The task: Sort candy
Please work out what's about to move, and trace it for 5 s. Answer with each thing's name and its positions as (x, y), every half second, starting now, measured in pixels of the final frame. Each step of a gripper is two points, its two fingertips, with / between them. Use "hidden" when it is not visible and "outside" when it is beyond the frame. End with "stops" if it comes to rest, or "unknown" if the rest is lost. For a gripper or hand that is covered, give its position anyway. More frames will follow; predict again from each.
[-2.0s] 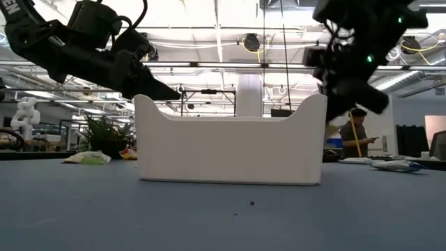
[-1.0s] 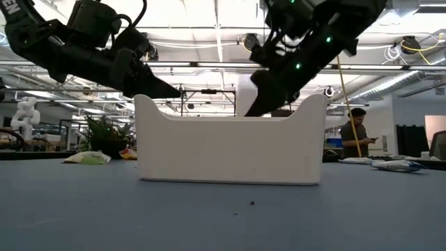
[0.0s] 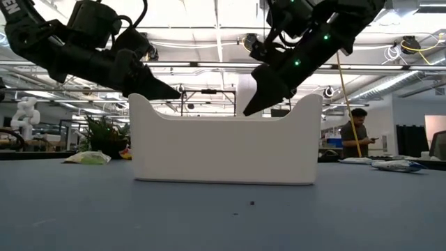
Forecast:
green and white candy packet: (88, 158) (88, 158) (88, 158) (88, 158) (88, 158) (88, 158) (94, 147) (107, 122) (185, 89) (215, 117) hidden
robot's left gripper: (179, 94)/(179, 94) (178, 97)/(178, 97) (176, 102)/(176, 102) (115, 112)/(115, 112) (109, 134)/(104, 135) (97, 154)/(91, 157) (91, 160)/(91, 160) (115, 130)/(115, 130) (200, 62)/(200, 62) (216, 123)/(216, 123) (210, 130)/(206, 129)
robot's right gripper: (245, 113)/(246, 113) (260, 89)/(260, 89) (300, 104)/(300, 104) (305, 104)/(305, 104) (304, 102)/(304, 102) (304, 103)/(304, 103) (304, 103)/(304, 103) (305, 106)/(305, 106) (305, 106)/(305, 106) stops

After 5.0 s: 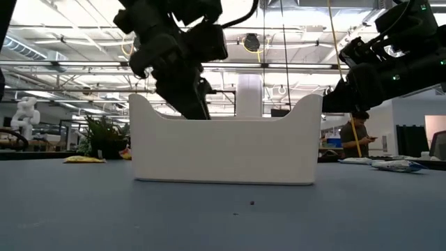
robot's left gripper: (208, 129)/(204, 128) (178, 65)/(174, 64) (141, 105)/(138, 107) (160, 129)/(162, 130) (163, 149)/(167, 151) (162, 152)/(167, 154) (163, 155)/(165, 155) (170, 140)/(170, 140) (202, 99)/(202, 99) (218, 123)/(218, 123) (214, 140)/(215, 141)

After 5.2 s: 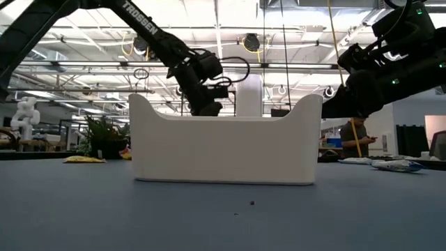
yellow candy packet: (84, 160) (84, 160) (84, 160) (84, 160) (83, 159) (82, 159) (82, 158) (102, 146) (163, 119) hidden hidden
robot's left gripper: (216, 135)/(218, 136) (201, 103)/(202, 104) (152, 123)/(152, 124) (138, 140)/(137, 143) (114, 150)/(109, 152) (97, 160)/(97, 161) (96, 166)/(95, 167) (108, 150)/(108, 150) (179, 114)/(179, 114) (225, 106)/(225, 106) (223, 139)/(223, 139)

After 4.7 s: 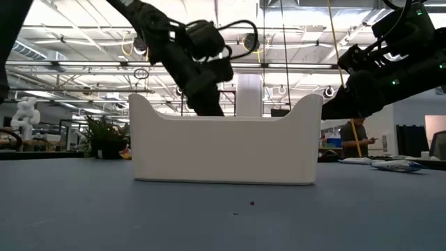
robot's left gripper: (226, 129)/(226, 129) (217, 127)/(217, 125) (184, 104)/(183, 105) (130, 132)/(126, 134) (52, 126)/(37, 121) outside outside outside outside outside outside
robot's right gripper: (309, 117)/(309, 117) (309, 118)/(309, 118) (309, 118)/(309, 118) (309, 119)/(309, 119) (309, 119)/(309, 119) (309, 119)/(309, 119) (308, 117)/(308, 117) (319, 127)/(319, 127) (323, 123)/(323, 123) stops

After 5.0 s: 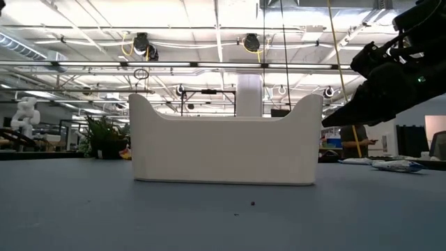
robot's left gripper: outside outside (208, 51)/(208, 51) (221, 126)/(221, 126) (214, 111)/(212, 107) (210, 95)/(208, 91) (188, 91)/(188, 88) (174, 100)/(173, 98) (166, 109)/(166, 106) stops
robot's right gripper: (323, 124)/(323, 124) (324, 124)/(324, 124) (327, 131)/(327, 131) (325, 136)/(325, 136) (304, 112)/(304, 112) (302, 111)/(302, 111) (336, 135)/(336, 135) (342, 147)/(345, 146) (338, 146)/(344, 144) (349, 159)/(354, 157) (350, 163)/(352, 162)

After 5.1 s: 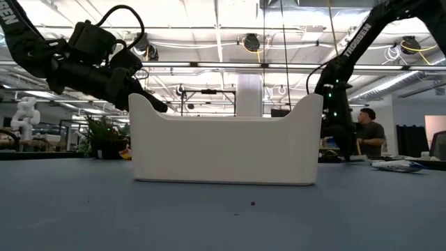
white and blue candy bar: (354, 158) hidden hidden hidden (251, 112) hidden (257, 99) hidden hidden hidden hidden
robot's left gripper: (166, 109)/(165, 107) (167, 106)/(166, 104) (168, 104)/(167, 102) (170, 102)/(170, 99) (173, 94)/(174, 94) (173, 96)/(173, 96) (173, 96)/(173, 96) (173, 95)/(173, 95) (173, 96)/(173, 95) (173, 98)/(173, 98) (172, 99)/(172, 99)
robot's right gripper: (348, 160)/(350, 159) (292, 119)/(292, 119) (241, 115)/(242, 115) (241, 134)/(242, 134) (249, 109)/(250, 109) (275, 119)/(275, 119) (265, 88)/(265, 88) (241, 121)/(241, 121) (239, 134)/(243, 134) (243, 103)/(244, 103) (274, 105)/(274, 105)

